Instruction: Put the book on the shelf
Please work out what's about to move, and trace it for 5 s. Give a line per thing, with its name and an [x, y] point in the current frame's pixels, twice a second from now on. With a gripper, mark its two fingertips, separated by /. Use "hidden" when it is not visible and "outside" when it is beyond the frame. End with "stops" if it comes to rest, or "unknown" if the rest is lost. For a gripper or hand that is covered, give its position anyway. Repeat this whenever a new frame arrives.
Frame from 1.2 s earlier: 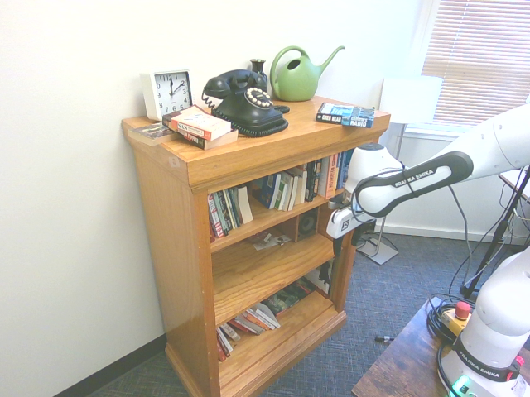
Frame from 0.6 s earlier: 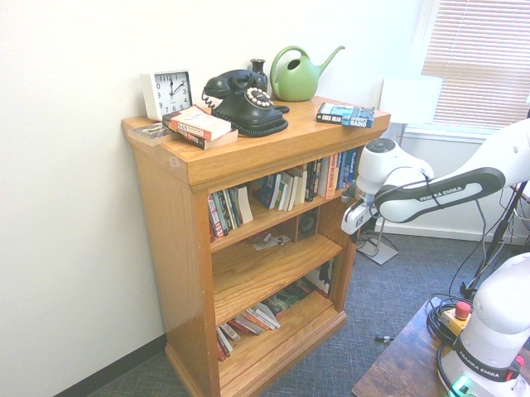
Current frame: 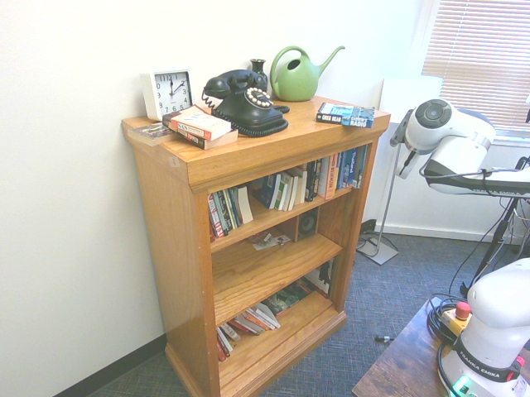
blue Greg Bear paperback book: [345, 115] [345, 115] [345, 115] [347, 115] [347, 115] [347, 116] [351, 115] [359, 117] [351, 159] [333, 195] [304, 200]
robot gripper: [401, 173]/[412, 150] [385, 156]/[393, 128] [370, 139]/[375, 107] [360, 133]/[365, 101] [358, 129]/[361, 105] [357, 125]/[359, 112] [361, 123]/[363, 112] [369, 126]/[373, 117] [362, 170]/[367, 163] [343, 204]/[349, 199] [313, 210]/[320, 204]

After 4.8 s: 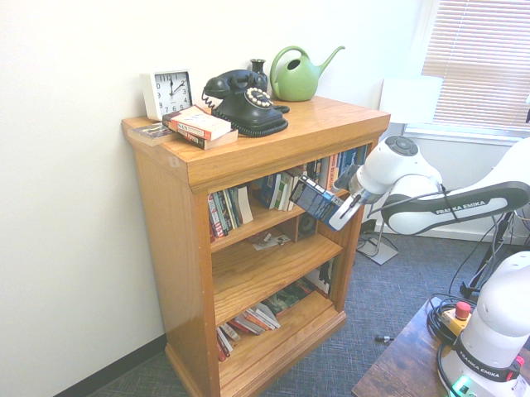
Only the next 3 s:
blue Greg Bear paperback book: [316, 201] [286, 199] [278, 200] [270, 201] [266, 201] stops
robot gripper: [326, 211]/[332, 205] [294, 208]/[301, 203] [284, 209]/[290, 203] [273, 209]/[280, 203] [268, 209]/[276, 203] [264, 210]/[278, 199] [259, 212]/[281, 196]

